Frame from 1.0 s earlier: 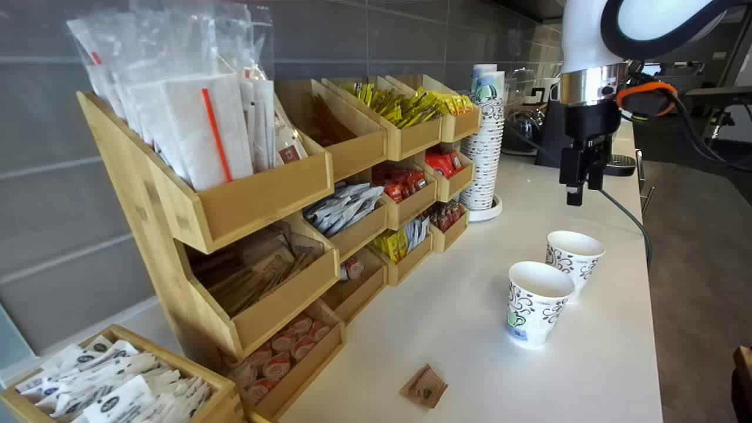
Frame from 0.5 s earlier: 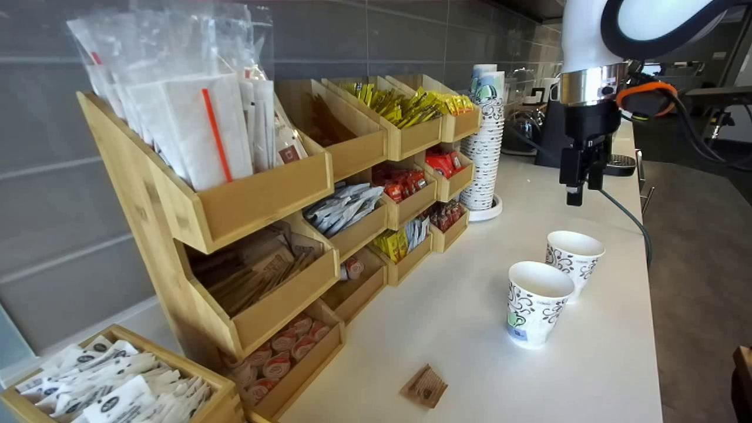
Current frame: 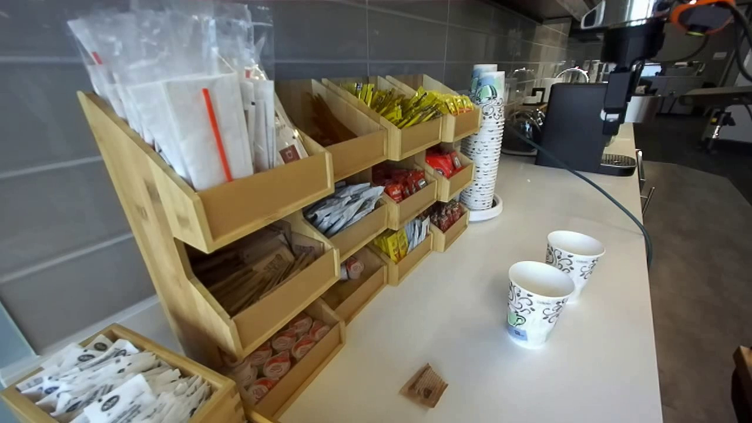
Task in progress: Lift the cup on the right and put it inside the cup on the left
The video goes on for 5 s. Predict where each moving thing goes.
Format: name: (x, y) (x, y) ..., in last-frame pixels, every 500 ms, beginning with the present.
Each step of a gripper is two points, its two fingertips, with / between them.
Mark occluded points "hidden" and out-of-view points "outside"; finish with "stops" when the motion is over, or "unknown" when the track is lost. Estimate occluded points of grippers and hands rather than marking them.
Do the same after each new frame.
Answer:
white patterned paper cup: (571, 266) (571, 266) (571, 266) (571, 266) (571, 266) (571, 266) (571, 266) (571, 266) (574, 255) (578, 239) (586, 222)
gripper: (618, 125)/(610, 136) (625, 115)/(623, 125) (625, 115)/(623, 125) (607, 147)/(617, 158) (591, 186)/(601, 201) (596, 206)/(608, 222) (592, 219)/(603, 236) (582, 234)/(587, 243) (577, 242)/(577, 243) (574, 234)/(574, 235) (592, 189)/(593, 190)

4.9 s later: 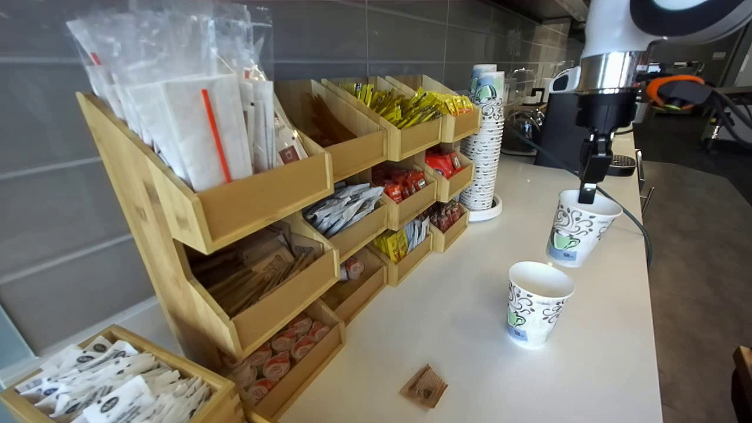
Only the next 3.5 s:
white patterned paper cup: (582, 227) (600, 209) (606, 207) (586, 225) (558, 235) (557, 240) (558, 246) (540, 292)
gripper: (585, 203)/(586, 203) (604, 166)/(605, 166) (605, 173)/(606, 173) (578, 193)/(578, 193) (555, 204)/(556, 204) (554, 208)/(555, 209) (555, 212)/(556, 213) (552, 212)/(559, 218)

